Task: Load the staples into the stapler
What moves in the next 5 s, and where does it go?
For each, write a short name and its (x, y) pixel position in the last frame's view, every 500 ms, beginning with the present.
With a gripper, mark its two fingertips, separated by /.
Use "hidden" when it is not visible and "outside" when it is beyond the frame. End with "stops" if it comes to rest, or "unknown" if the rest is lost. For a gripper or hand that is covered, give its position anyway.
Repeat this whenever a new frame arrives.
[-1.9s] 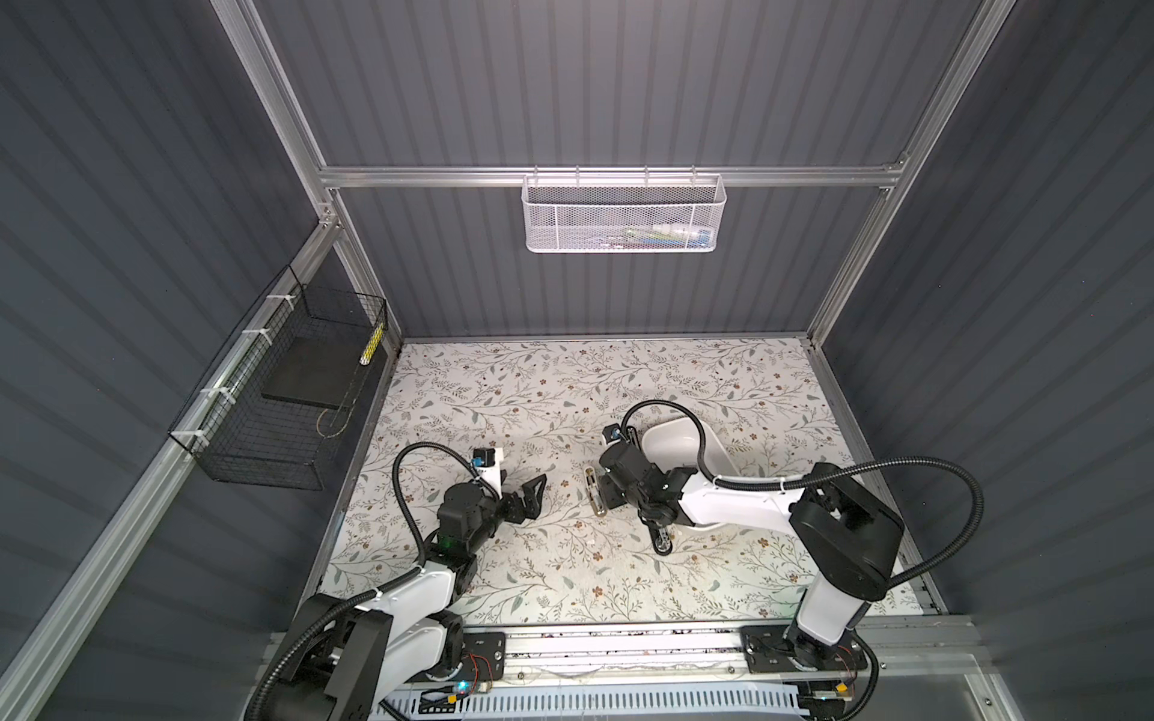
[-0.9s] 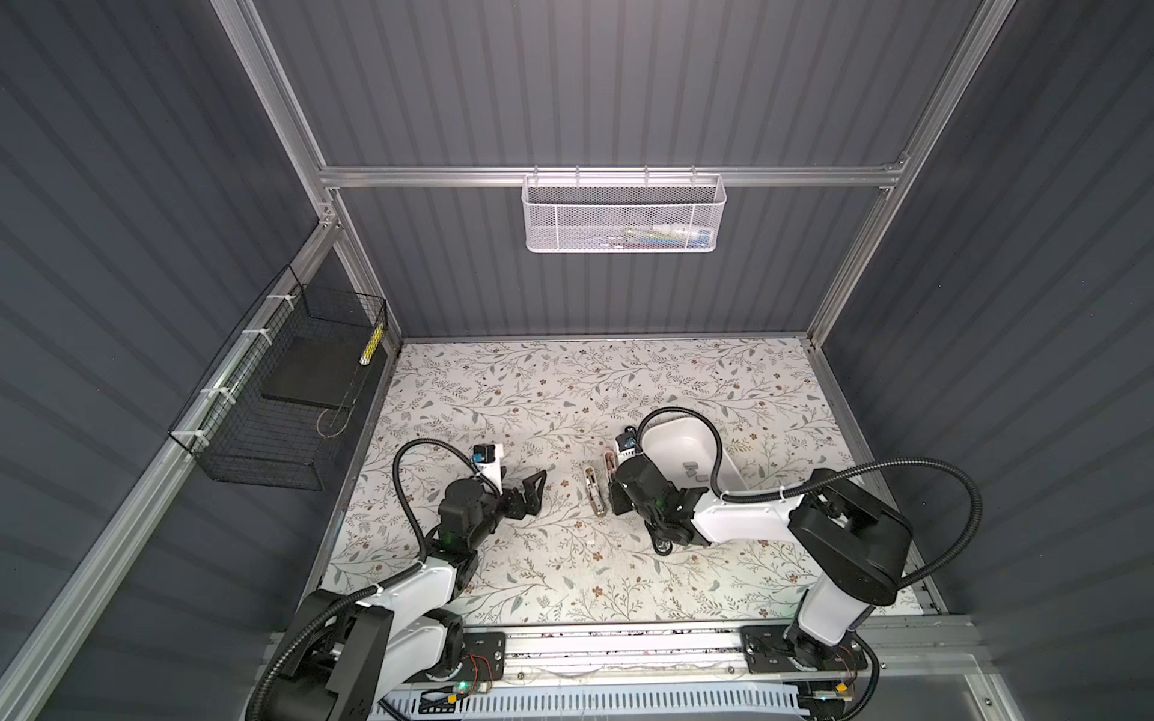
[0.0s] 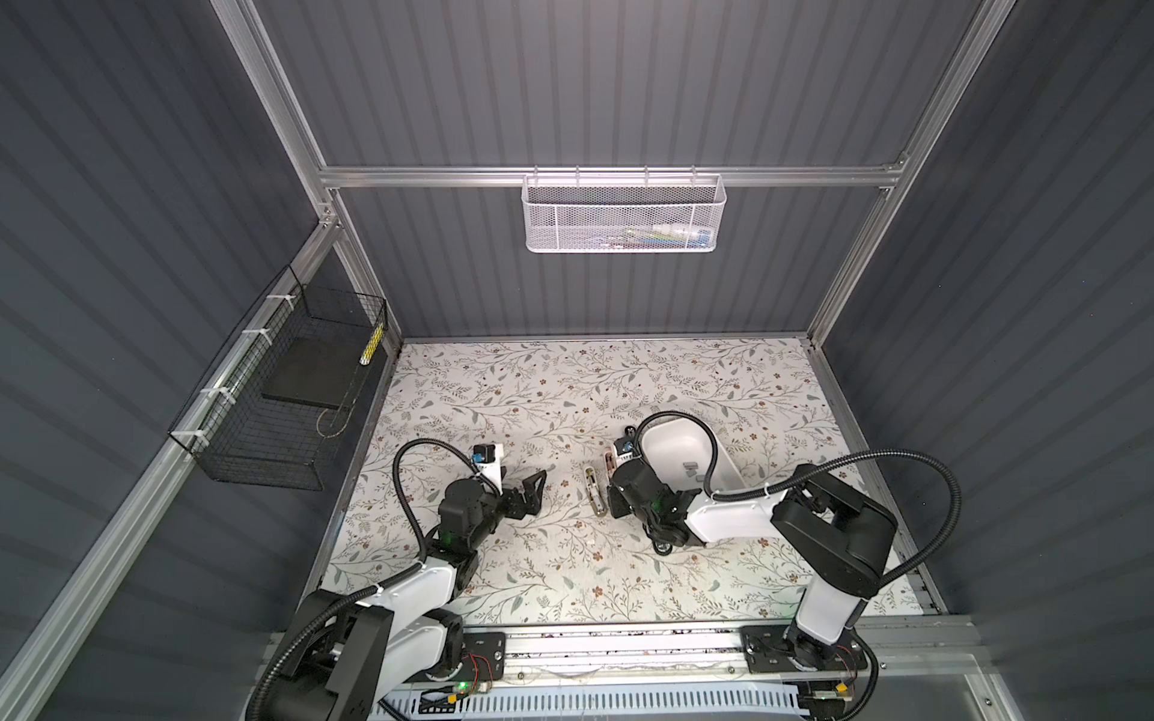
robot's left gripper: (507, 469)/(544, 473) (507, 469)/(544, 473) (507, 469)/(544, 473) (507, 470)/(544, 474) (507, 470)/(544, 474) (480, 466)/(522, 460) stops
robot's right gripper: (612, 481)/(616, 479) (612, 481)/(616, 479) (612, 485)/(617, 484) (611, 490)/(625, 486) (617, 475)/(632, 471) (709, 429)/(724, 432) (704, 458)/(715, 460) (699, 466)/(713, 471) (697, 471)/(709, 477) stops

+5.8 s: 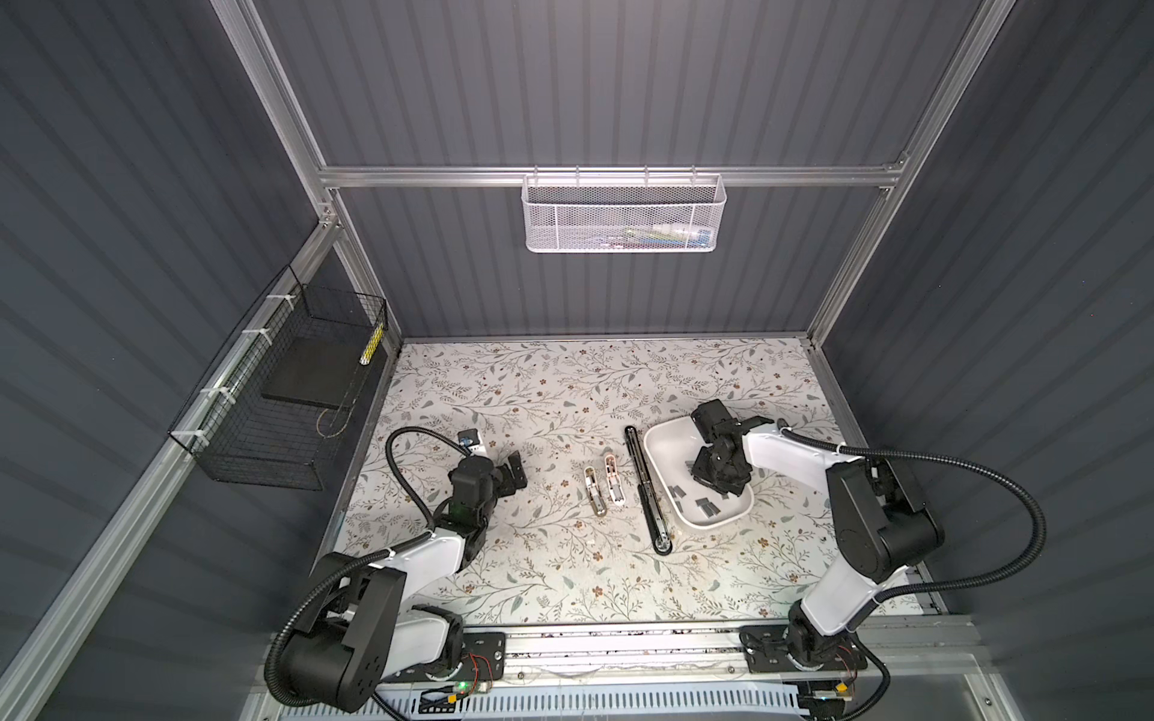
robot's right gripper: (708, 484)/(714, 486) (705, 469)/(719, 476) (700, 470)/(716, 478) (704, 470)/(713, 475) (706, 470)/(717, 475) (706, 467)/(715, 472) (708, 467)/(713, 469) (711, 462)/(715, 464) (672, 437)/(677, 437) (611, 475)/(616, 474) (601, 484)/(605, 482)

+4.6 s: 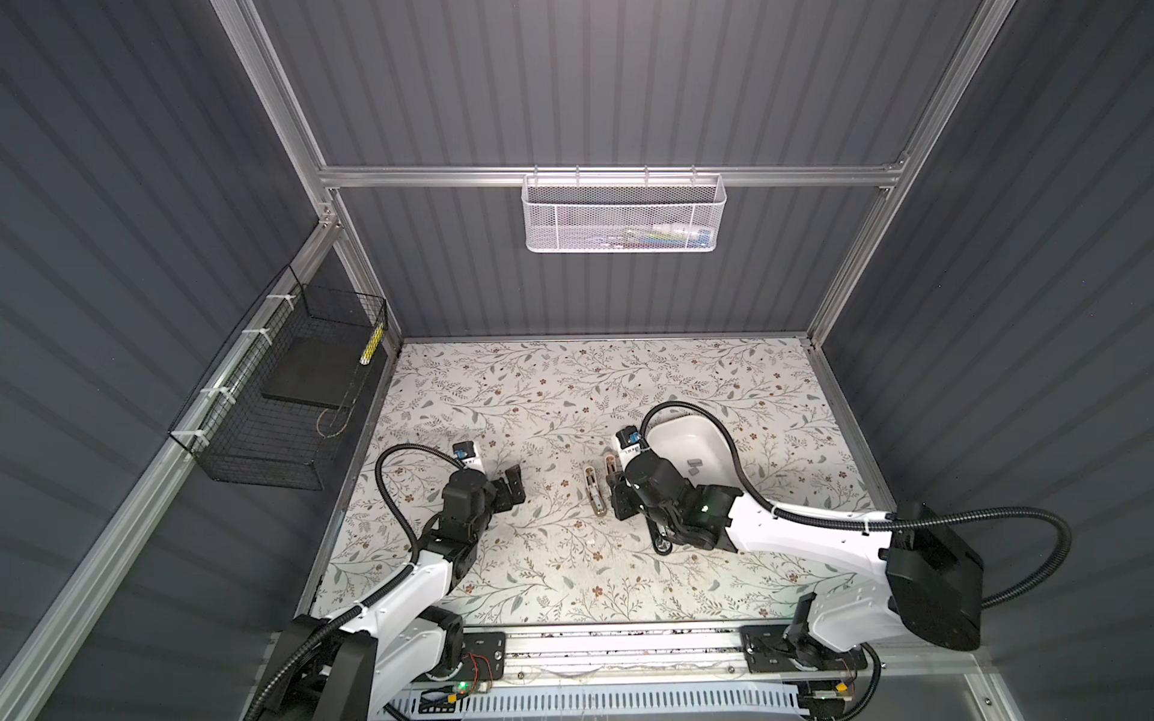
robot's left gripper: (476, 478)/(518, 468) (477, 476)/(519, 467) (478, 474)/(519, 466) (478, 474)/(519, 465) (500, 471)/(539, 472) stops
robot's right gripper: (608, 478)/(612, 476) (598, 487)/(603, 485) (595, 485)/(599, 483) (591, 488)/(595, 486) (590, 489)/(595, 487) (591, 493)/(595, 491) (592, 494)/(596, 492) (594, 497)/(598, 495) (595, 499)/(601, 497) (595, 500)/(604, 496) (600, 518)/(618, 510)

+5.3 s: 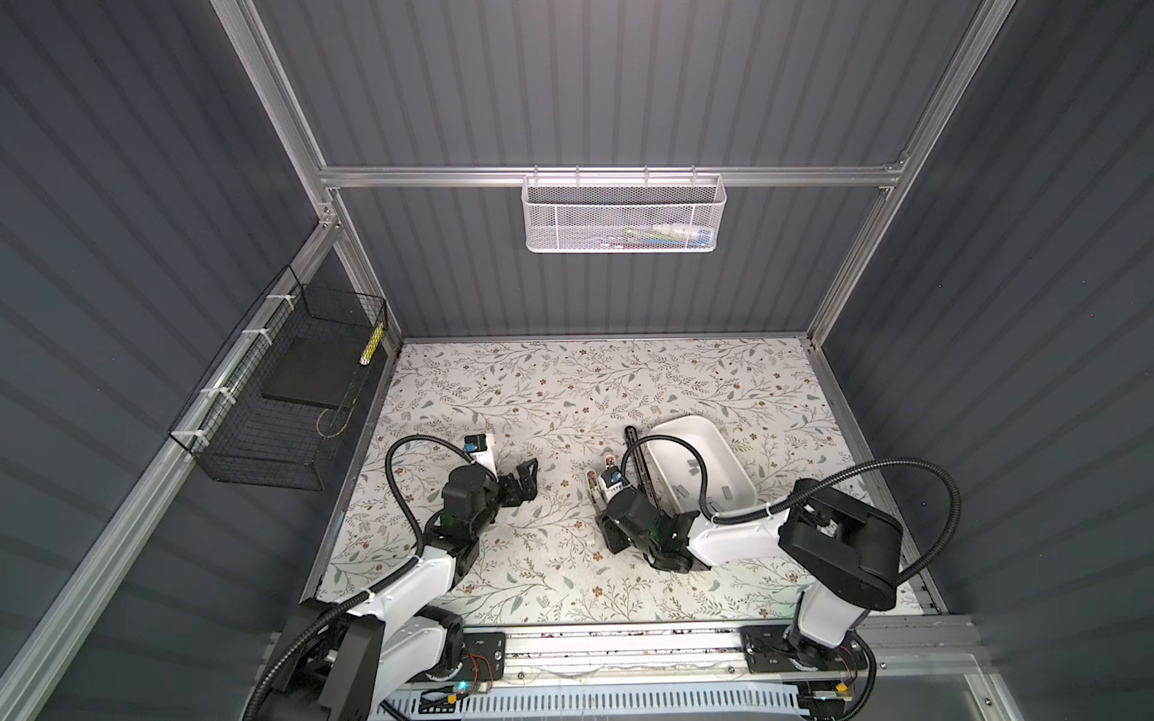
robot's left gripper: (495, 466)/(535, 461) (475, 462)/(514, 448) (497, 459)/(535, 453) (502, 465)/(541, 458) (520, 476)/(551, 470) (535, 474)/(567, 472) (551, 479)/(582, 483) (550, 483)/(580, 490) (552, 488)/(580, 496) (554, 483)/(575, 489) (563, 488)/(580, 493)
robot's right gripper: (596, 520)/(614, 510) (600, 519)/(613, 511) (591, 515)/(602, 507) (591, 515)/(600, 509) (592, 518)/(601, 511) (588, 519)/(597, 512) (584, 520)/(592, 514) (584, 523)/(592, 516) (590, 531)/(604, 520) (600, 528)/(608, 521) (585, 504)/(589, 502)

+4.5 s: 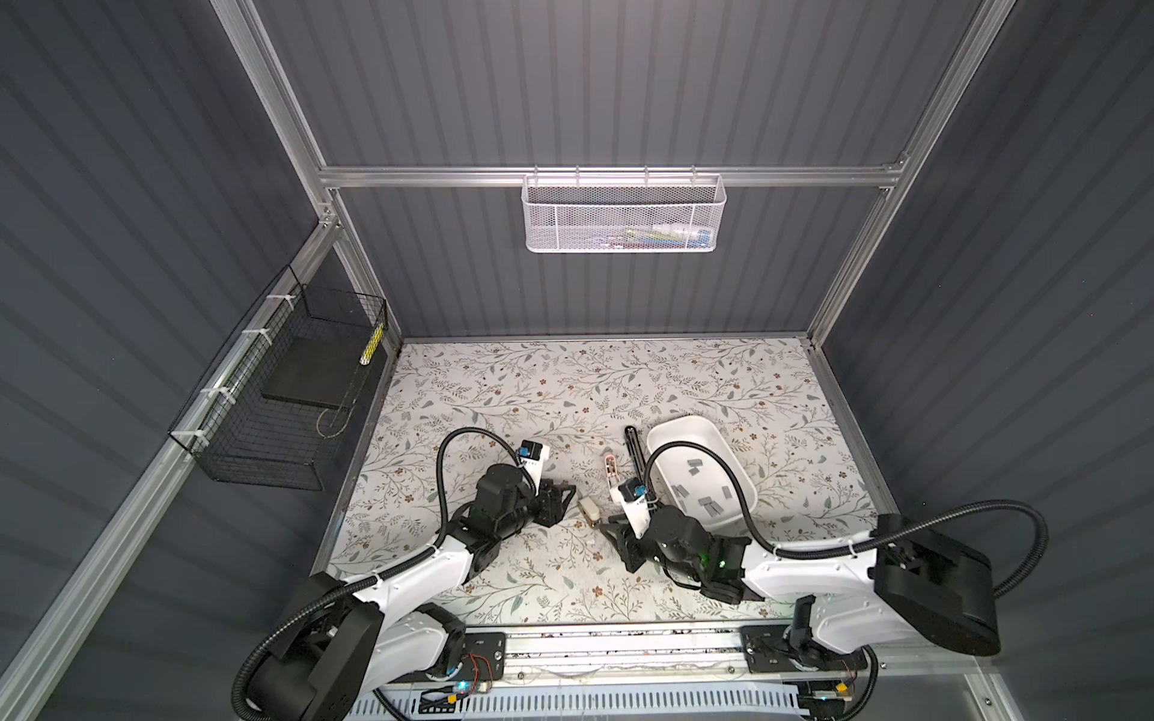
robot's right gripper: (600, 528)/(608, 521) (585, 504)/(589, 502) (588, 509)/(592, 506) (590, 511)/(594, 509) (590, 512)/(596, 509) (589, 512)/(595, 509) (589, 512)/(595, 509) (589, 515)/(598, 511) (604, 506)/(620, 499) stops

